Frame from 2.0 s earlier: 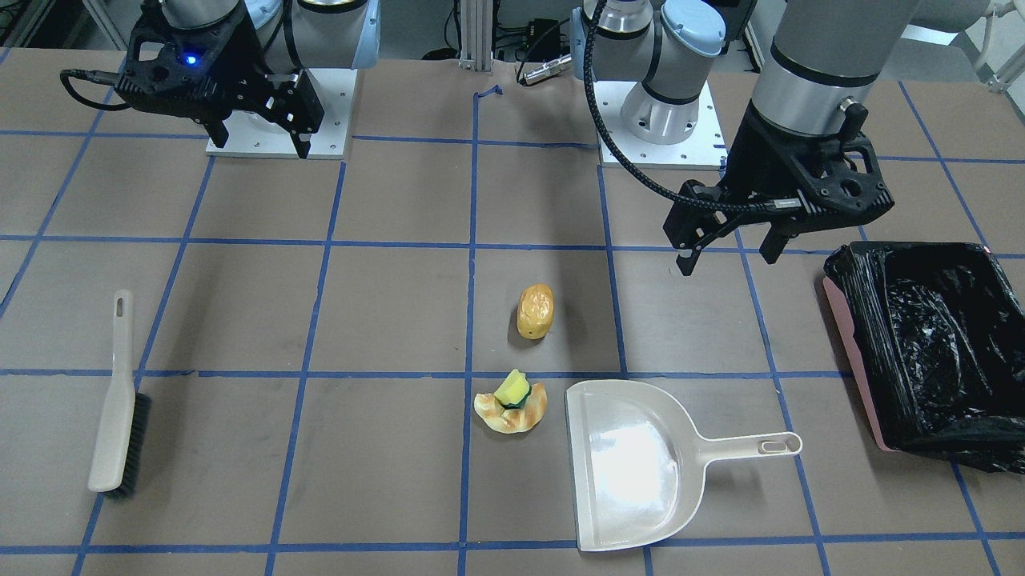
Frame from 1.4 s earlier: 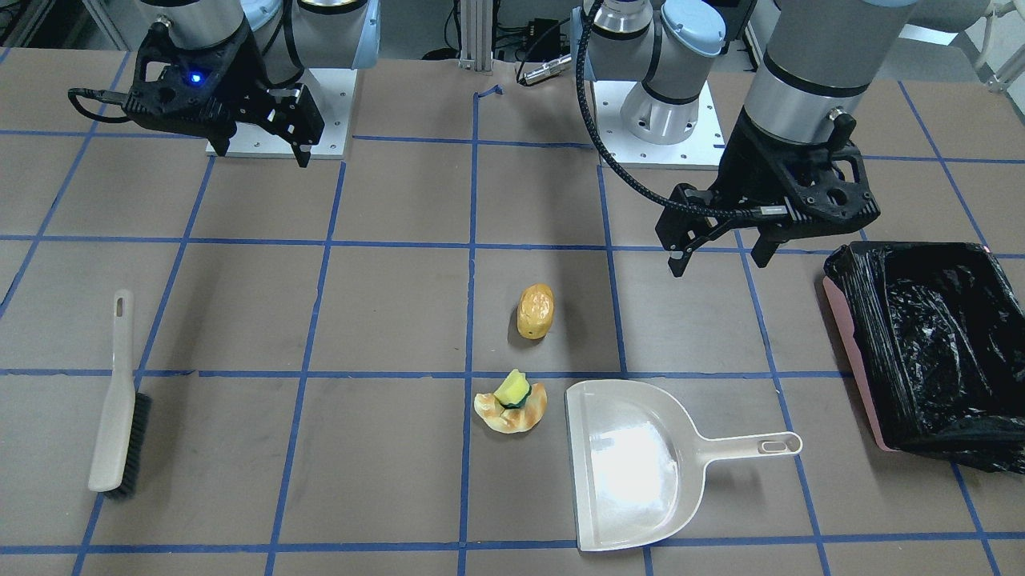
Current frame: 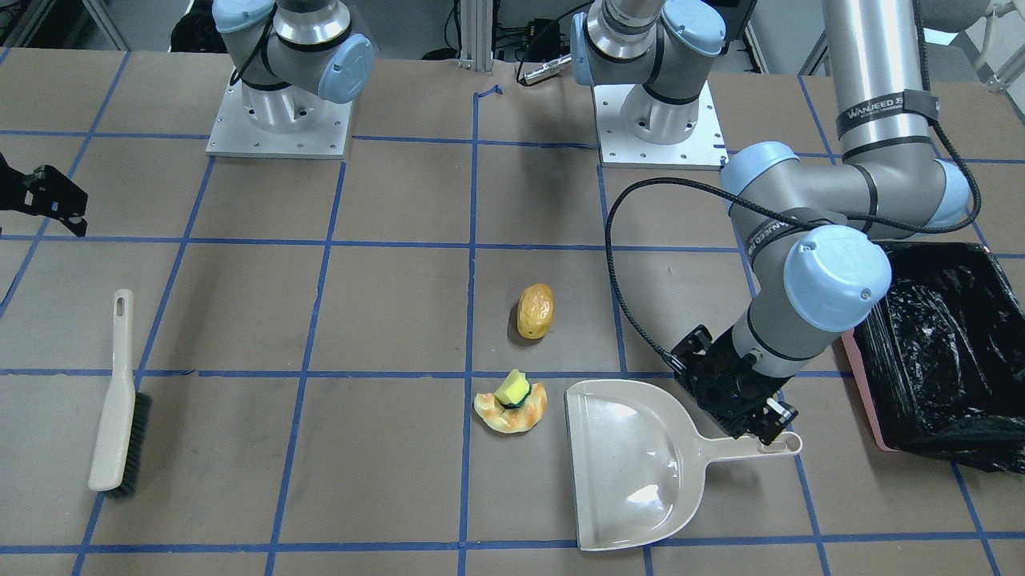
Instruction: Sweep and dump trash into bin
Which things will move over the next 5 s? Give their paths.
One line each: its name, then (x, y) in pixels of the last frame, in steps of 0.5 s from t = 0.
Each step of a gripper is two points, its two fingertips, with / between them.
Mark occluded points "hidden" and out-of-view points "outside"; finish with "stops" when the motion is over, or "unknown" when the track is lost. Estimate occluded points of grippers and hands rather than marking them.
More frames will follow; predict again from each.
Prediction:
white hand brush with black bristles: (118, 410) (118, 410) (118, 410) (118, 410) (118, 410) (118, 410) (119, 410) (120, 410) (131, 413) (173, 411) (289, 395)
robot's left gripper: (733, 432)/(682, 383) (764, 471)/(737, 408) (746, 483)/(730, 424) (750, 481)/(733, 429) (755, 474)/(737, 427) (749, 461)/(741, 441) (748, 457)/(741, 440) (740, 450)/(738, 442) (739, 447)/(737, 442) (741, 457)/(732, 431) (743, 462)/(728, 418)
robot's right gripper: (82, 232)/(4, 237) (113, 278)/(43, 284) (139, 300)/(74, 305) (147, 309)/(98, 313) (145, 312)/(95, 316) (145, 318)/(95, 321) (148, 322)/(103, 325) (139, 325)/(114, 326) (137, 322)/(120, 323) (203, 330)/(185, 329) (332, 315)/(315, 311)

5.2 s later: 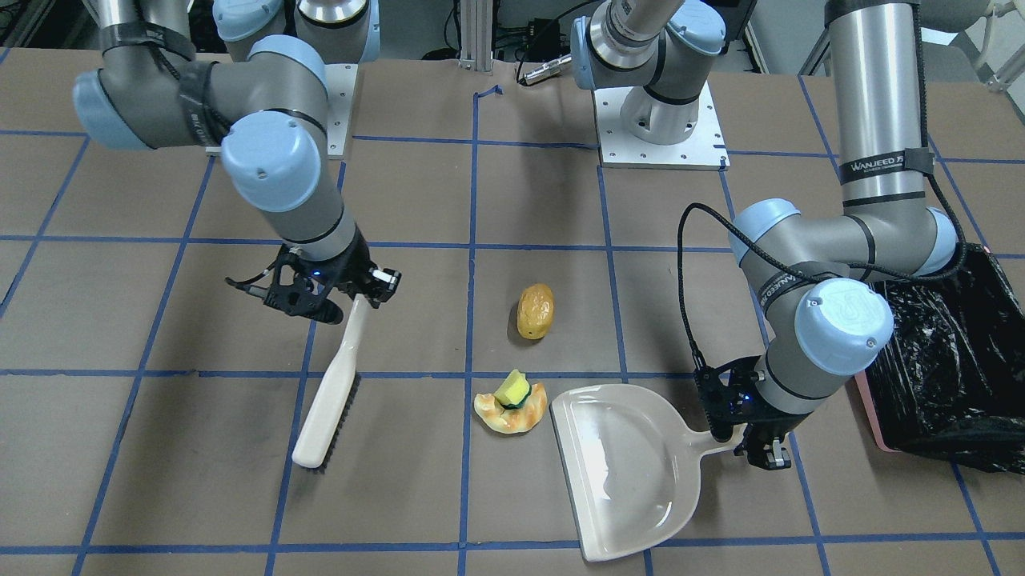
white hand brush with black bristles: (335, 389) (392, 364) (449, 339) (499, 343) (540, 378) (568, 383) (593, 380) (591, 354) (558, 312) (513, 277) (468, 242)
white plastic dustpan: (639, 467) (640, 459) (642, 451) (642, 446) (642, 446) (642, 447) (642, 448) (641, 449) (643, 440) (653, 417) (662, 393)
yellow-green sponge: (512, 389) (512, 389) (512, 389) (526, 399) (556, 421) (581, 431) (604, 437) (597, 431) (594, 417) (631, 407) (668, 397)
curved croissant: (511, 413) (511, 413) (511, 413) (528, 423) (564, 444) (585, 466) (602, 489) (609, 500) (614, 490) (630, 464) (646, 439)
robot's left gripper: (740, 454)/(731, 427) (741, 448)/(734, 426) (741, 444)/(736, 421) (742, 446)/(736, 424) (742, 447)/(736, 424) (742, 446)/(737, 424) (743, 446)/(737, 424) (741, 445)/(736, 423) (749, 440)/(742, 418) (773, 430)/(762, 408) (768, 402)/(759, 381)
robot's right gripper: (379, 301)/(362, 297) (464, 267)/(449, 262) (504, 251)/(489, 246) (537, 262)/(523, 257) (589, 302)/(574, 295) (628, 323)/(613, 315) (655, 314)/(639, 306) (647, 279)/(631, 271) (630, 244)/(615, 236) (567, 223)/(551, 215) (513, 174)/(498, 166)

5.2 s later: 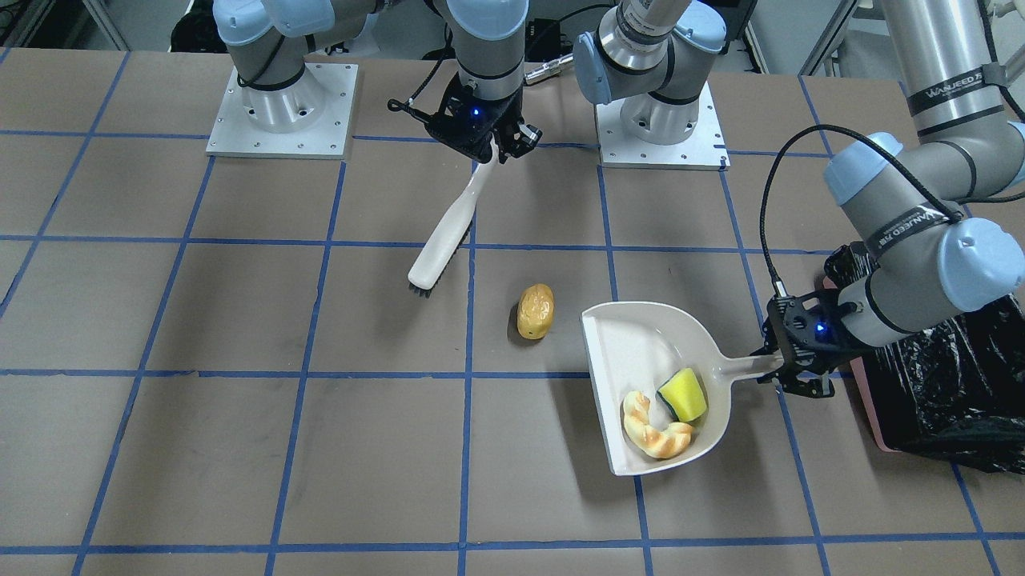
white hand brush with black bristles: (450, 229) (468, 241) (486, 254) (505, 266) (514, 285) (534, 306) (595, 327) (589, 326) (569, 319) (548, 312) (493, 320)
white plastic dustpan: (666, 384) (655, 359) (644, 334) (634, 309) (632, 309) (632, 311) (634, 313) (634, 315) (634, 317) (634, 319) (651, 327)
yellow-brown potato: (535, 310) (535, 310) (535, 310) (535, 310) (543, 314) (564, 320) (629, 336) (634, 337) (626, 334) (617, 330) (634, 338)
yellow-green sponge: (682, 394) (671, 370) (659, 347) (648, 324) (645, 325) (646, 327) (654, 321) (654, 321) (653, 322) (652, 323) (671, 332)
curved croissant: (652, 429) (639, 402) (626, 375) (613, 348) (610, 348) (611, 351) (620, 355) (618, 355) (613, 354) (608, 354) (625, 363)
robot's left gripper: (760, 381)/(753, 360) (746, 320)/(745, 301) (728, 303)/(726, 286) (722, 311)/(720, 294) (719, 319)/(717, 301) (719, 319)/(717, 302) (721, 320)/(719, 303) (726, 323)/(724, 305) (725, 323)/(723, 306) (722, 323)/(718, 305) (729, 330)/(725, 312)
robot's right gripper: (505, 159)/(491, 151) (524, 153)/(510, 147) (531, 170)/(516, 165) (535, 188)/(520, 185) (535, 207)/(520, 204) (564, 232)/(549, 228) (632, 256)/(617, 251) (635, 263)/(620, 257) (613, 246)/(598, 239) (595, 241)/(580, 234) (549, 236)/(533, 229)

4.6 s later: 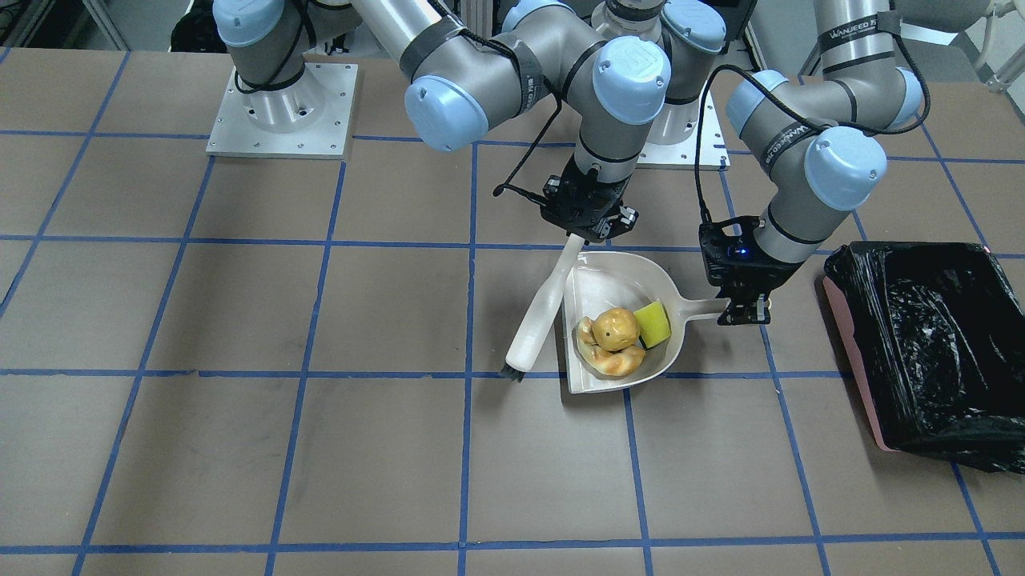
white hand brush with black bristles: (543, 310) (475, 323) (366, 357) (251, 393) (140, 428) (85, 439) (94, 437) (107, 434) (120, 431) (130, 421) (135, 411)
white plastic dustpan: (634, 320) (657, 330) (760, 311) (874, 287) (982, 266) (1017, 270) (1019, 311) (1019, 354) (1019, 397) (964, 424) (879, 439)
yellow-brown potato: (615, 330) (641, 341) (755, 323) (882, 301) (1002, 280) (1021, 288) (984, 293) (943, 298) (903, 303) stops
yellow-green sponge: (652, 323) (678, 335) (785, 310) (903, 280) (1014, 253) hidden hidden hidden (979, 349) stops
curved croissant: (607, 354) (631, 366) (743, 351) (867, 331) (985, 312) (1008, 313) (986, 342) (961, 373) (936, 404) hidden hidden
robot's left gripper: (721, 323)/(717, 306) (744, 335)/(739, 316) (877, 344)/(866, 324) (1016, 306)/(1001, 287) outside outside outside outside outside outside (998, 456)/(985, 433)
robot's right gripper: (586, 240)/(571, 233) (528, 237)/(512, 230) (441, 268)/(423, 261) (337, 299)/(317, 293) (190, 323)/(169, 321) (130, 337)/(110, 335) (142, 342)/(123, 340) (154, 342)/(136, 340) (155, 340)/(137, 339) (160, 336)/(141, 335) (169, 336)/(122, 332)

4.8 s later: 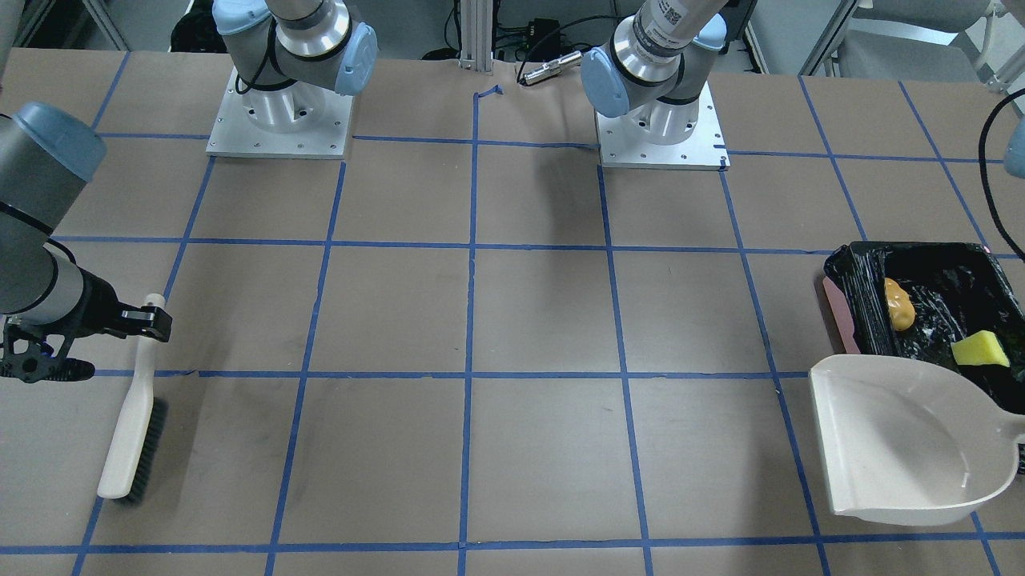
white plastic dustpan: (929, 437) (819, 442) (730, 448) (687, 453) (671, 455) stops
robot's left gripper: outside (917, 458)/(907, 434) (832, 459)/(825, 436) (777, 464)/(773, 440) (773, 471)/(765, 432) (776, 437)/(744, 372) (793, 315)/(735, 263) (805, 246)/(730, 223) (794, 226)/(719, 228) (776, 226)/(702, 231) (757, 225)/(681, 227)
robot's right gripper: (167, 335)/(129, 332) (163, 337)/(111, 332) (112, 317)/(40, 305) (123, 291)/(39, 282) (148, 278)/(62, 272) (207, 259)/(118, 258) (266, 249)/(180, 253) stops

